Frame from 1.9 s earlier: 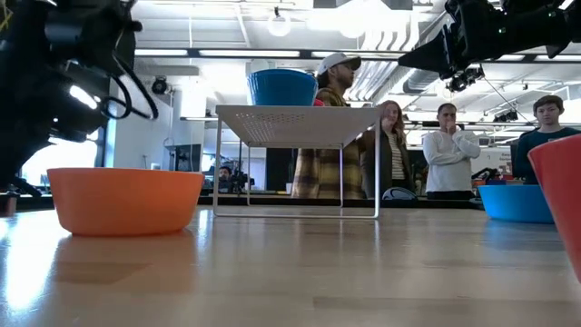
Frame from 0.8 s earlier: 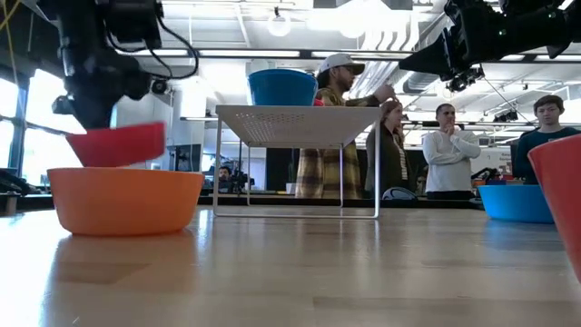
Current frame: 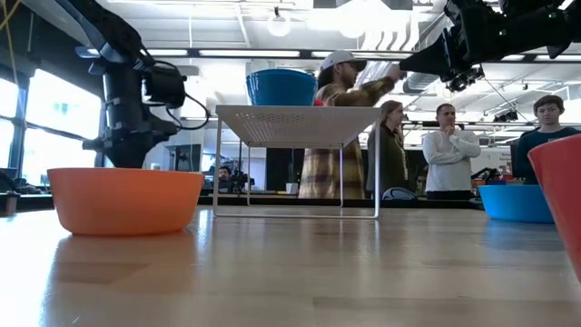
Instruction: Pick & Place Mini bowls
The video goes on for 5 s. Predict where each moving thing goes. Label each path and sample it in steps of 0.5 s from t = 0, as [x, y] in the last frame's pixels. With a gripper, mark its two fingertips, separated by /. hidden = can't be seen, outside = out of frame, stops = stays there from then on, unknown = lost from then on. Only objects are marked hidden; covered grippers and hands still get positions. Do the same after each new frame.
blue mini bowl: [282, 87] [282, 87] [282, 87] [270, 79] [263, 73] [288, 76] [330, 84] [327, 85] [310, 86] stops
robot's left gripper: [132, 183]/[133, 183] [129, 165]/[134, 164] [149, 153]/[145, 152] [146, 184]/[137, 186] [137, 192]/[134, 194] [146, 180]/[146, 180] stops
robot's right gripper: [399, 65]/[399, 65] [399, 65]/[399, 65] [399, 66]/[399, 66] [399, 67]/[399, 67] [399, 66]/[399, 66] [399, 66]/[399, 66] [398, 58]/[398, 58] [370, 80]/[370, 80] [348, 79]/[348, 79] [345, 73]/[345, 73] [344, 73]/[344, 73]

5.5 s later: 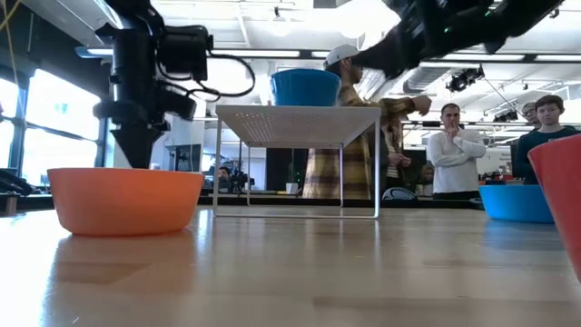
red mini bowl: hidden hidden hidden hidden hidden [244, 53] [278, 57] hidden hidden hidden hidden
robot's left gripper: [141, 178]/[141, 178] [150, 168]/[150, 168] [150, 173]/[147, 173] [146, 190]/[141, 193] [141, 181]/[141, 181] [210, 74]/[210, 74] [275, 53]/[275, 53] [290, 90]/[290, 90] [291, 99]/[291, 99] [289, 100]/[286, 101] [284, 95]/[281, 96]
robot's right gripper: [350, 63]/[350, 63] [387, 40]/[387, 40] [388, 42]/[388, 42] stops

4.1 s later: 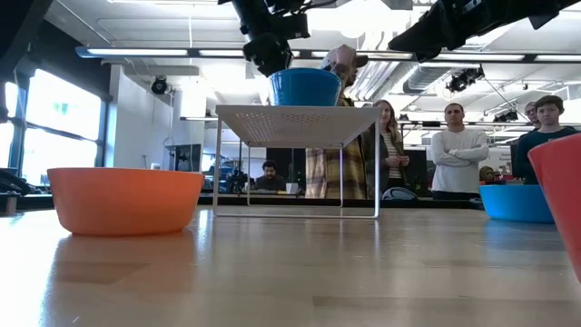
blue mini bowl: [525, 203] [525, 203] [525, 203] [525, 203] [525, 203] [525, 203] [525, 203] [525, 203] [522, 203] [506, 192] [472, 142]
robot's left gripper: [291, 99]/[291, 99] [287, 98]/[284, 99] [284, 93]/[281, 94] [276, 86]/[275, 85] [264, 69]/[264, 69] [237, 85]/[237, 85] [226, 97]/[226, 97] [225, 101]/[225, 100] stops
robot's right gripper: [391, 44]/[391, 44] [391, 44]/[391, 44] [391, 44]/[391, 44] [391, 45]/[391, 45] [391, 45]/[391, 45] [394, 58]/[394, 58] [443, 95]/[444, 98] [501, 153]/[513, 156] [503, 204]/[512, 200] [490, 202]/[490, 202] [477, 121]/[477, 121]

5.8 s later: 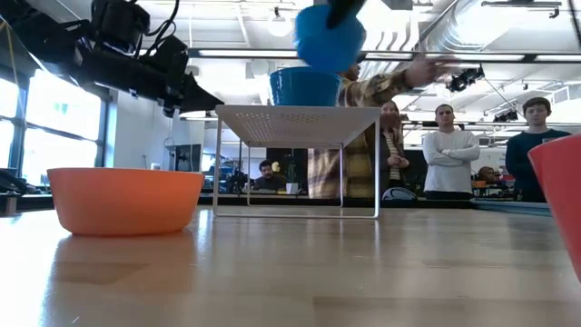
blue mini bowl: [329, 38] [302, 63] [305, 81] [305, 82] [304, 82] [302, 83] [299, 84] stops
robot's right gripper: [335, 26]/[334, 26] [310, 62]/[310, 62] [312, 63]/[309, 66] [330, 52]/[328, 54] [358, 86]/[358, 86] [340, 80]/[340, 80] [359, 51]/[359, 51] [404, 62]/[404, 62] [509, 44]/[506, 50] outside outside

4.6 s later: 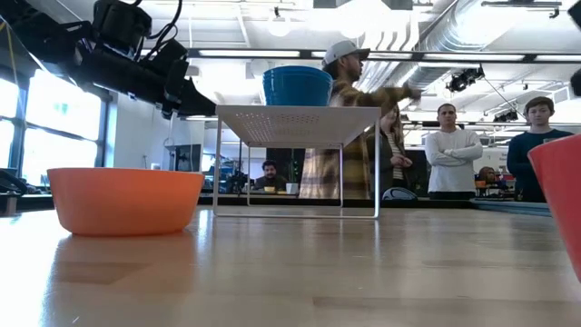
orange mini bowl: hidden hidden hidden [478, 156] [445, 177] [419, 195] [419, 198] [419, 199] [419, 199] [416, 199] [408, 197]
robot's right gripper: outside outside outside [468, 151]/[468, 151] [444, 185]/[444, 185] [438, 191]/[440, 191] [436, 164]/[438, 164] [422, 178]/[428, 176] [439, 185]/[456, 186] [437, 193]/[446, 193] [431, 196]/[433, 196]

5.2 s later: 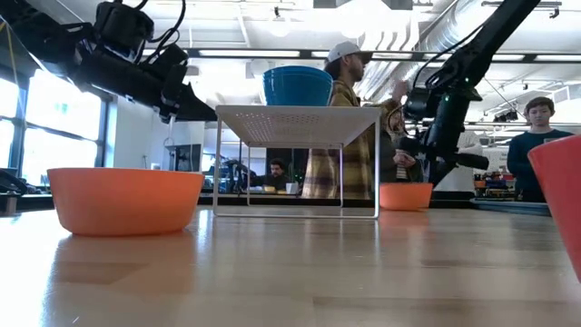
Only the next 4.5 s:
orange mini bowl: [404, 196] [388, 119] hidden hidden hidden hidden hidden hidden hidden hidden
robot's right gripper: [425, 193]/[426, 193] [409, 123]/[409, 123] [350, 77]/[350, 77] [315, 101]/[316, 101] [315, 104]/[316, 104] [314, 106]/[314, 107] [308, 109]/[310, 110] stops

